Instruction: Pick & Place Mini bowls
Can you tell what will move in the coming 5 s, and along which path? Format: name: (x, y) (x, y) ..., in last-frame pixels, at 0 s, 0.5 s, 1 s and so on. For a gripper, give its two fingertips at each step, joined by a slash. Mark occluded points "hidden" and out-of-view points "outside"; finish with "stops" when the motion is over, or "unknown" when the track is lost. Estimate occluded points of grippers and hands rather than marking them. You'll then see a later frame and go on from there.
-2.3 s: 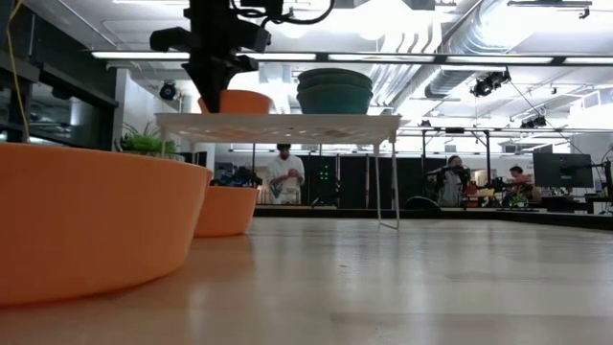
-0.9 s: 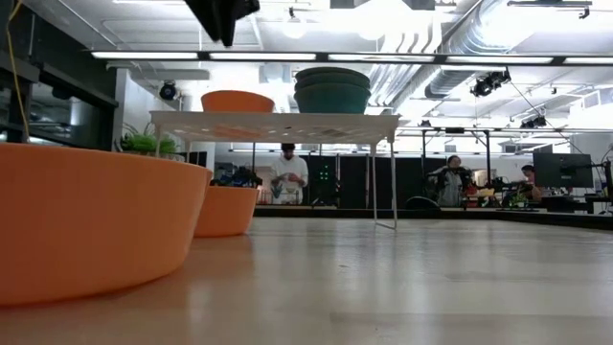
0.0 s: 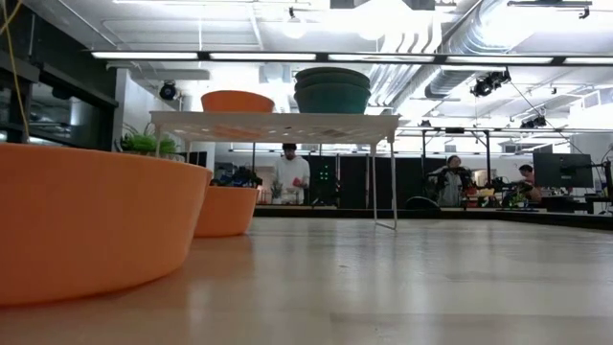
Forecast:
left gripper: outside outside outside outside outside (81, 7)/(77, 0) (91, 6)/(85, 0) (101, 5)/(93, 0) (103, 24)/(94, 13) (112, 59)/(100, 44) (137, 96)/(120, 86)
right gripper: outside outside (540, 75)/(549, 44) (528, 84)/(538, 57) (508, 99)/(520, 78) (488, 114)/(502, 99) (484, 111)/(497, 97) (479, 108)/(492, 96) stops

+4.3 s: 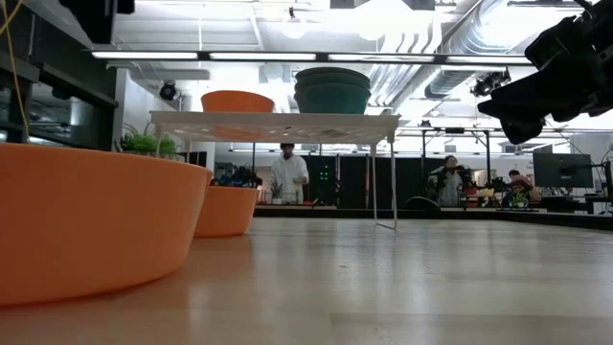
left gripper: (102, 44)/(92, 27) (127, 81)/(112, 69) (95, 135)/(93, 125) (18, 186)/(43, 176) (23, 194)/(61, 184) (37, 181)/(80, 170) (22, 141)/(47, 127) (6, 102)/(13, 84) (0, 113)/(4, 96) (0, 157)/(11, 144) (0, 202)/(18, 192)

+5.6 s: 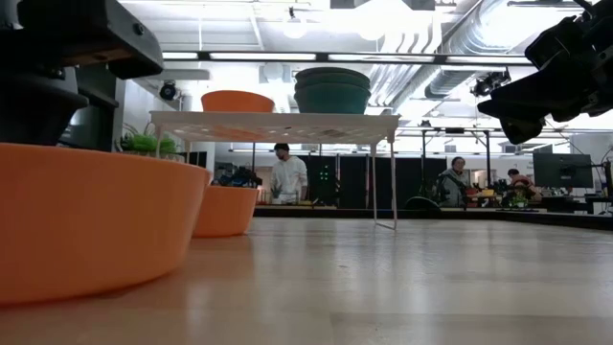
orange mini bowl: (75, 221) (84, 182) (158, 29) (205, 34) (220, 44) (223, 33) (238, 44) (237, 64) (234, 83) (238, 83) (242, 87)
left gripper: (0, 252)/(8, 244) (0, 196)/(11, 190) (67, 27)/(80, 14) (154, 33)/(162, 24) (188, 41)/(194, 34) (192, 28)/(197, 21) (202, 47)/(210, 42) (206, 68)/(213, 63) (204, 88)/(211, 83) (209, 88)/(216, 83) (213, 92)/(219, 87)

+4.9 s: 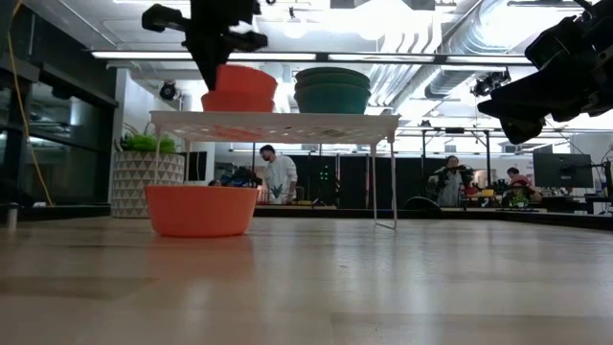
orange mini bowl: (242, 86) (243, 89) (243, 91) (243, 93) (243, 93) (243, 93) (243, 94) (243, 97) (243, 100) stops
left gripper: (213, 92)/(219, 87) (213, 93)/(219, 88) (213, 94)/(219, 89) (210, 93)/(224, 90) (204, 81)/(223, 81) (210, 67)/(224, 66) (226, 60)/(233, 56) (228, 70)/(234, 66) (230, 80)/(236, 77) (228, 78)/(235, 74) (222, 58)/(230, 52)

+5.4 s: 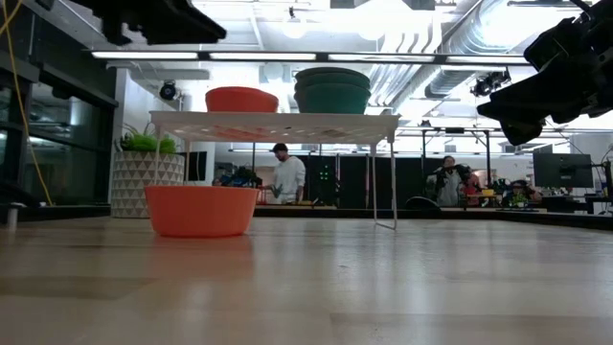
orange mini bowl: (201, 211) (201, 211) (201, 211) (201, 211) (201, 211) (201, 211) (201, 203) (206, 168) (220, 73) (219, 23) (232, 17)
left gripper: (217, 41)/(226, 34) (193, 73)/(212, 68) (170, 105)/(197, 102) (155, 143)/(187, 140) (153, 189)/(184, 185) (158, 212)/(183, 205) (161, 207)/(177, 200) (164, 167)/(174, 161) (172, 62)/(180, 56) (177, 10)/(186, 9) (202, 7)/(209, 3)

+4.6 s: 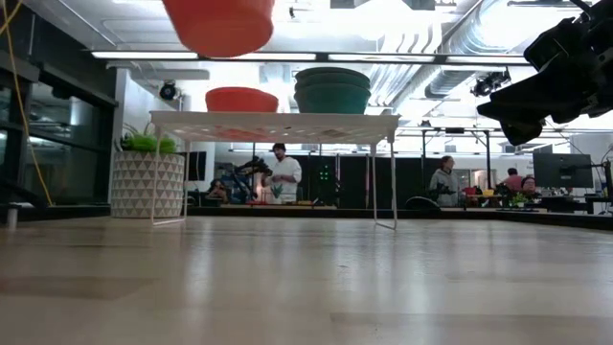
orange mini bowl: (219, 13) (236, 18) (251, 31) (255, 57) (239, 72) (235, 79) (240, 85) (245, 89) stops
left gripper: (178, 0)/(187, 0) (207, 8)/(214, 4) (231, 25)/(236, 18) (237, 53)/(241, 46) (221, 68)/(227, 62) (218, 75)/(224, 70) (223, 82)/(228, 77) (229, 87)/(234, 82) stops

